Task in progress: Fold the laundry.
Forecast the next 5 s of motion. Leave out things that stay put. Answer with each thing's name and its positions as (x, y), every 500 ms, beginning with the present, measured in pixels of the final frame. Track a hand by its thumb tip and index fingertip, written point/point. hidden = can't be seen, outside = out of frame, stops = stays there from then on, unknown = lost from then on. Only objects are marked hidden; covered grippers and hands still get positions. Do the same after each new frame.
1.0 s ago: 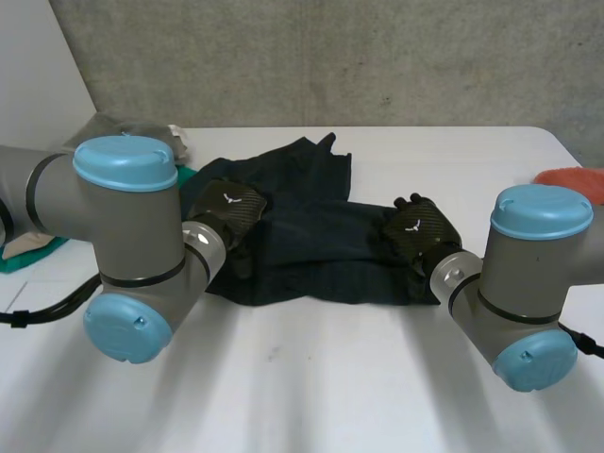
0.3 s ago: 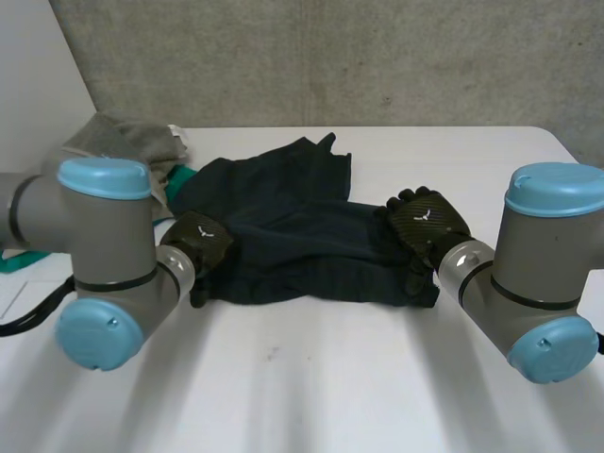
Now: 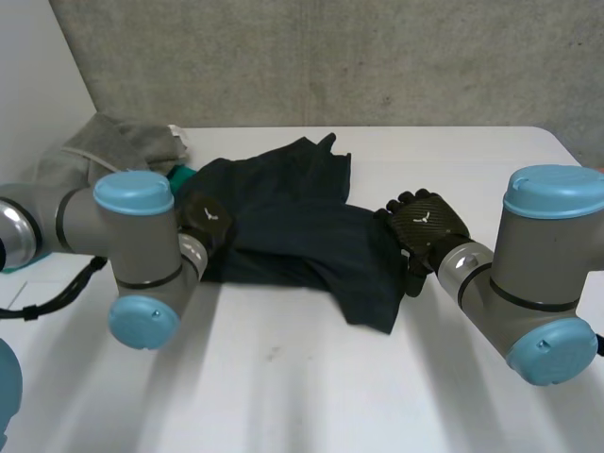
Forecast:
dark navy shorts: (294, 229) (241, 109) (321, 302) (317, 299) (314, 265) (310, 212) (314, 183) (351, 247) (342, 255) (332, 249) (317, 232)
left black robot hand: (212, 264)/(231, 236) outside (354, 222)/(428, 163) (265, 381)/(319, 306) outside outside outside (235, 112)/(243, 43) (290, 315)/(324, 274) (288, 175)/(305, 142) (234, 166)/(247, 95)
right black robot hand: (412, 293)/(377, 215) (424, 277)/(393, 200) (459, 259)/(436, 181) (443, 290)/(412, 242) (454, 245)/(423, 214) (482, 151)/(455, 126) (493, 89)/(471, 68) (433, 156)/(422, 127) (442, 226)/(425, 158) (447, 262)/(432, 193) (453, 307)/(420, 238)

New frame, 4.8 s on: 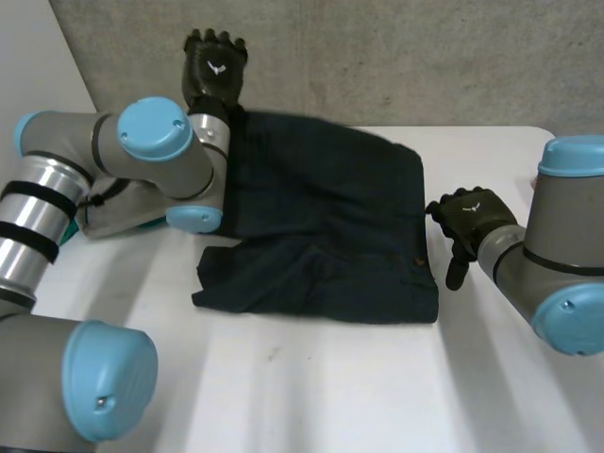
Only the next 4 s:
dark navy shorts: (319, 225) (313, 243) (311, 230) (311, 219) (317, 257) (322, 211) (322, 171) (321, 210) (323, 266)
left black robot hand: (240, 119)/(242, 42) (225, 238)/(254, 175) (227, 298)/(257, 245) (242, 264)/(265, 226) (221, 305)/(248, 271) (203, 193)/(230, 159) (217, 141)/(237, 110) (235, 189)/(256, 159) (250, 214)/(276, 180)
right black robot hand: (453, 286)/(427, 210) (452, 338)/(410, 278) (416, 318)/(388, 267) (413, 280)/(388, 236) (455, 310)/(415, 273) (479, 196)/(447, 167) (466, 155)/(447, 133) (464, 217)/(445, 196) (472, 260)/(455, 236)

